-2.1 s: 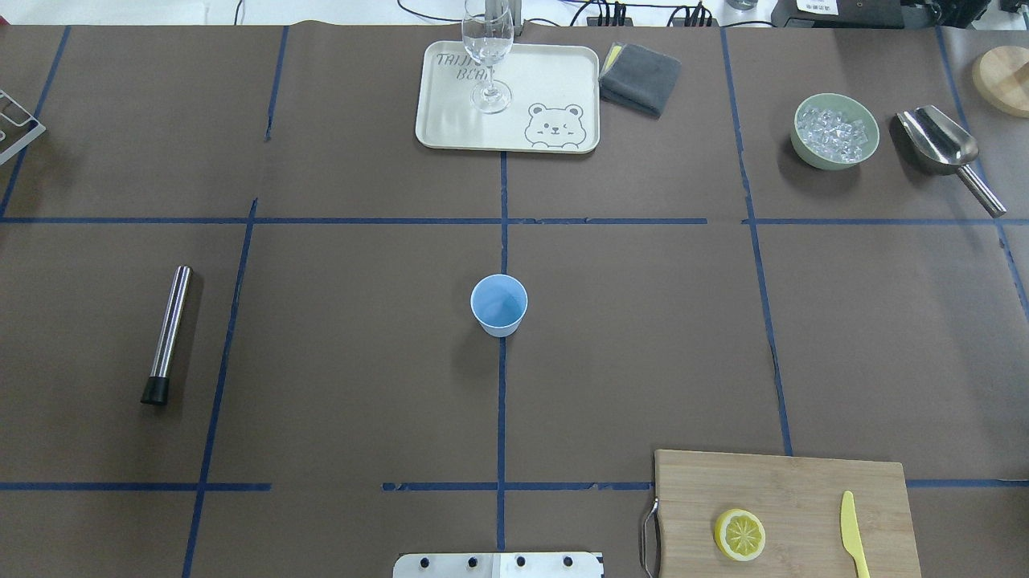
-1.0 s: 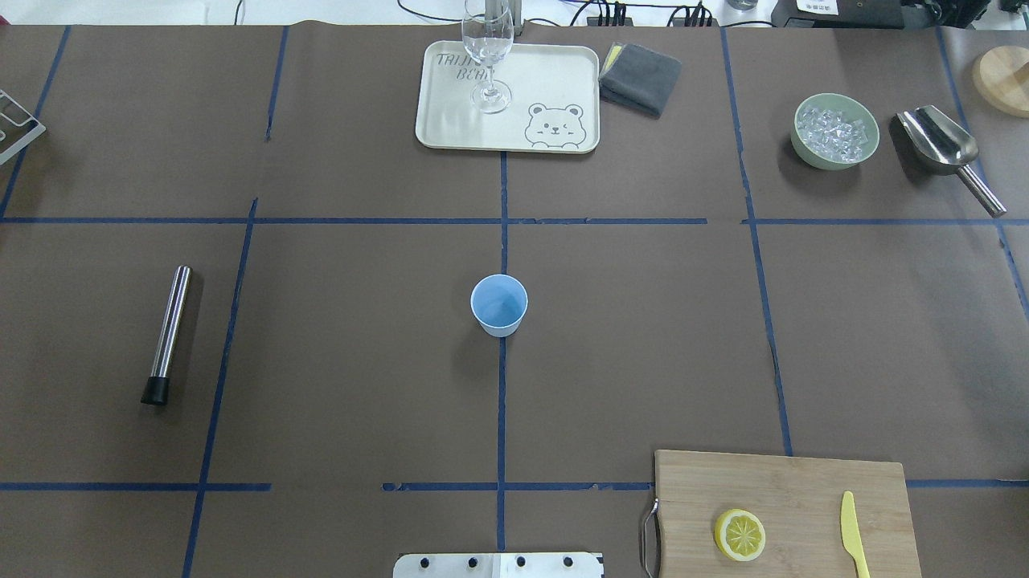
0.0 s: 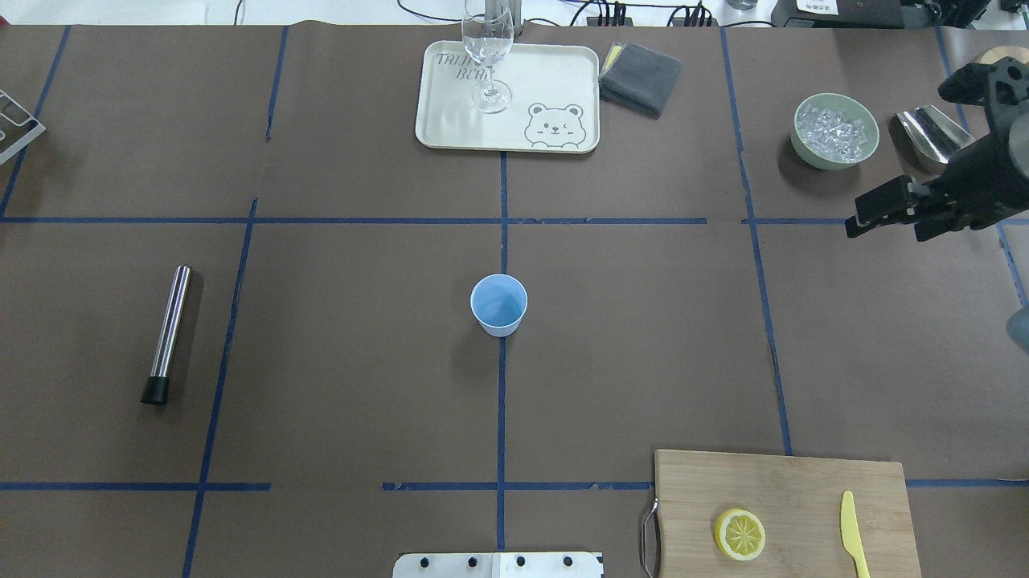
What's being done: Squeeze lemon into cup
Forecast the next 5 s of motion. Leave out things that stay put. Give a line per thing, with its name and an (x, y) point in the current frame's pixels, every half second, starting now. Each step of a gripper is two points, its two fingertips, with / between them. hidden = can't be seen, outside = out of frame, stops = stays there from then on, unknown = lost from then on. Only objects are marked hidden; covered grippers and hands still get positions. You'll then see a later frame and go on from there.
lemon slice: (741, 535) (741, 535) (741, 535) (741, 535) (741, 535) (741, 535) (741, 535) (742, 534) (747, 531) (751, 516) (736, 482)
robot's right gripper: (852, 230)/(917, 233) (771, 335)/(842, 343) (716, 445)/(789, 451) (701, 503)/(770, 504) (704, 509)/(769, 509) (702, 523)/(767, 523) (703, 533)/(769, 531) (713, 530)/(761, 529) (732, 527)/(763, 527) (735, 523)/(767, 522) (721, 485)/(754, 488)

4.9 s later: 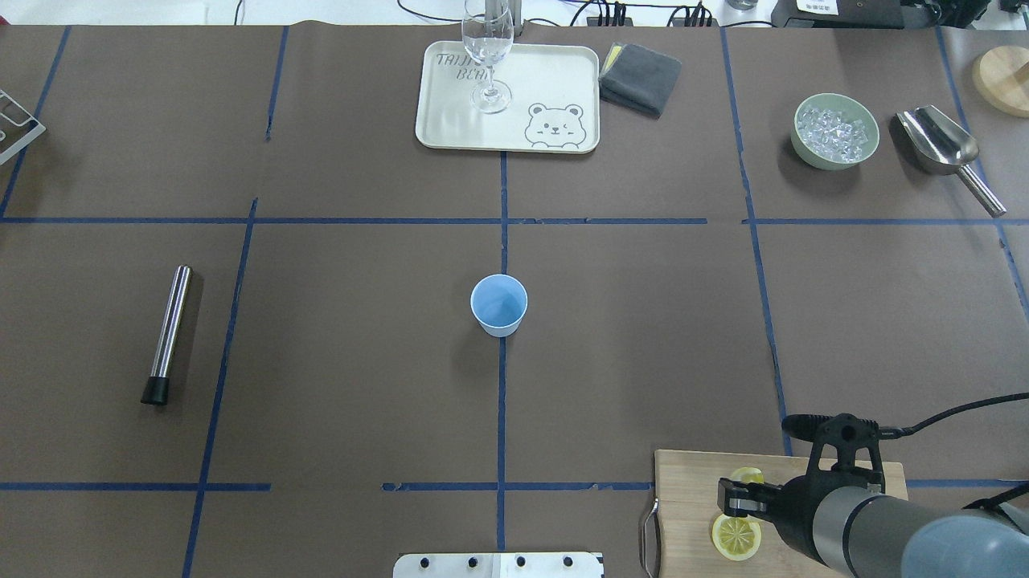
lemon slice: (748, 491) (650, 411) (566, 337) hidden hidden (492, 287) (496, 292) (498, 300) (500, 308) stops
robot's left gripper: outside outside outside outside outside outside outside outside outside (2, 201)/(64, 210) (89, 262)/(148, 267)
robot's right gripper: (725, 490)/(757, 493) (635, 409)/(666, 414) (525, 312)/(557, 318) (478, 291)/(510, 296) (469, 285)/(500, 290) (479, 287)/(514, 293) (472, 287)/(520, 295) (480, 263)/(544, 274) (588, 226)/(656, 226) (756, 192)/(825, 182) (845, 172)/(914, 162)

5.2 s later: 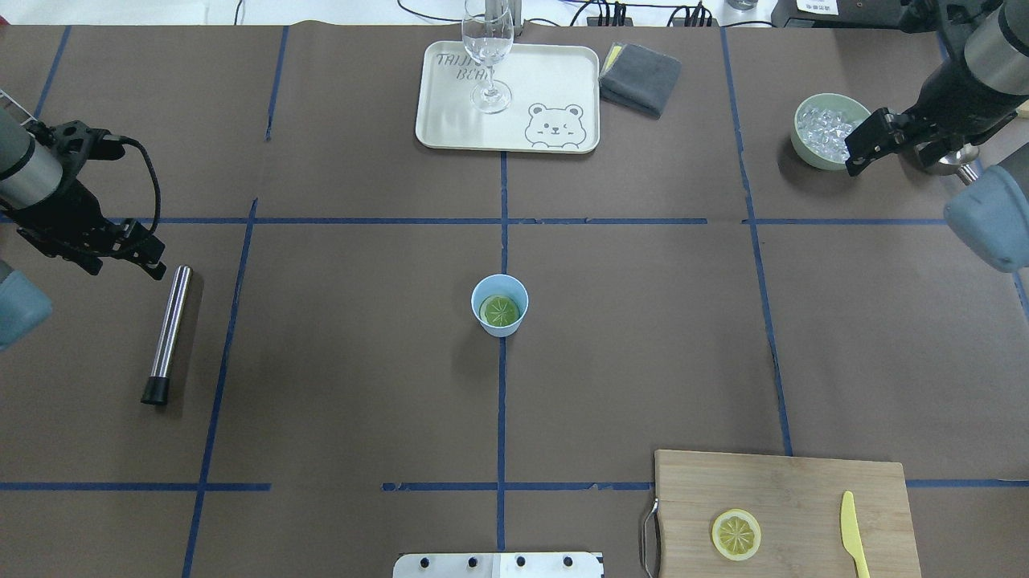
steel muddler with black tip: (167, 336) (167, 336) (167, 336) (167, 336) (167, 336) (165, 336) (162, 334) (156, 300) (178, 141) (230, 75) (297, 50)
robot's left gripper: (107, 275)/(166, 280) (127, 283)/(184, 287) (141, 297)/(197, 302) (144, 303)/(197, 307) (148, 305)/(195, 309) (154, 307)/(192, 310) (167, 309)/(183, 310) (150, 243)/(168, 246) (162, 94)/(183, 99) (234, 6)/(255, 14) (331, 16)/(353, 22)
robot's right gripper: (854, 174)/(923, 165) (867, 175)/(936, 168) (870, 171)/(940, 165) (870, 172)/(940, 166) (871, 172)/(940, 166) (872, 171)/(942, 165) (874, 170)/(944, 165) (873, 168)/(943, 162) (873, 172)/(942, 167) (879, 178)/(949, 174) (949, 187)/(1019, 184)

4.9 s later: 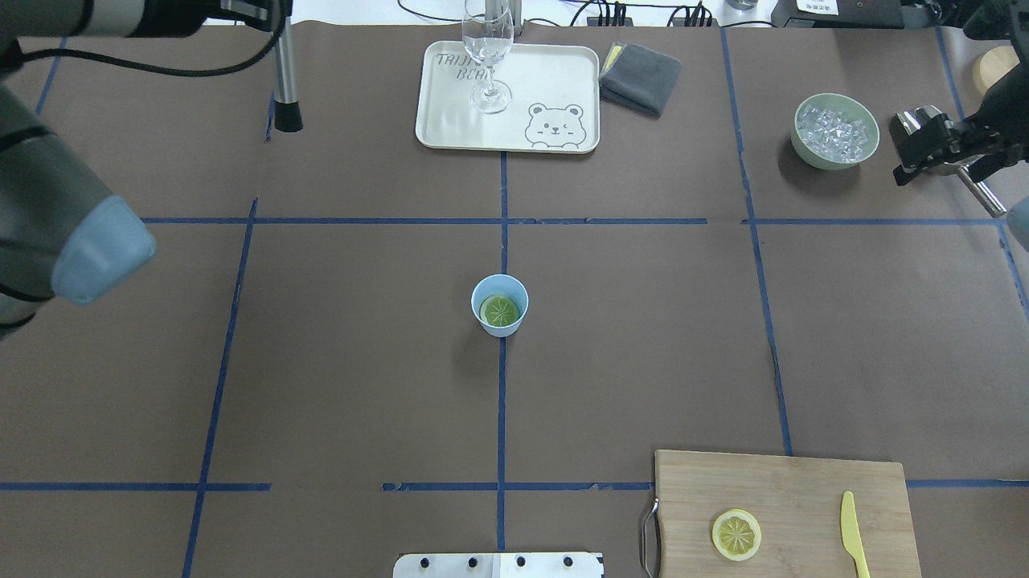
steel muddler with black tip: (281, 47) (398, 82) (447, 152) (465, 192) (483, 232) (496, 263) (499, 273) (501, 266) (503, 258) (463, 204) (341, 178)
robot's left gripper: (319, 11)/(341, 18) (383, 44)/(406, 48) (455, 169)/(476, 176) (479, 205)/(500, 213) (482, 215)/(502, 224) (490, 241)/(510, 250) (491, 256)/(510, 265) (492, 257)/(510, 265) (496, 231)/(517, 242) (467, 172)/(486, 186) (347, 148)/(359, 162)
robot's right gripper: (937, 185)/(1007, 182) outside outside stops

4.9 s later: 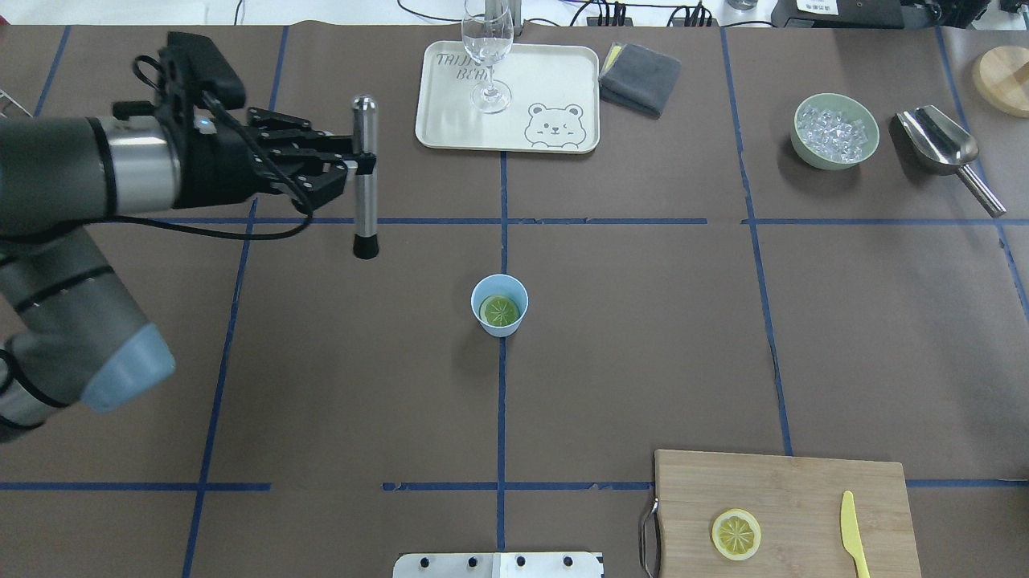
steel muddler with black tip: (365, 177) (177, 190) (75, 218) (83, 250) (91, 282) (108, 303) (120, 317) (130, 322) stops
robot's left gripper: (369, 146)/(382, 161) (167, 159)/(180, 168) (65, 188)/(82, 191) (75, 239)/(95, 240) (89, 256)/(109, 257) (104, 273)/(123, 274) (119, 290)/(138, 291) (102, 288)/(150, 291) (73, 224)/(138, 227) outside outside

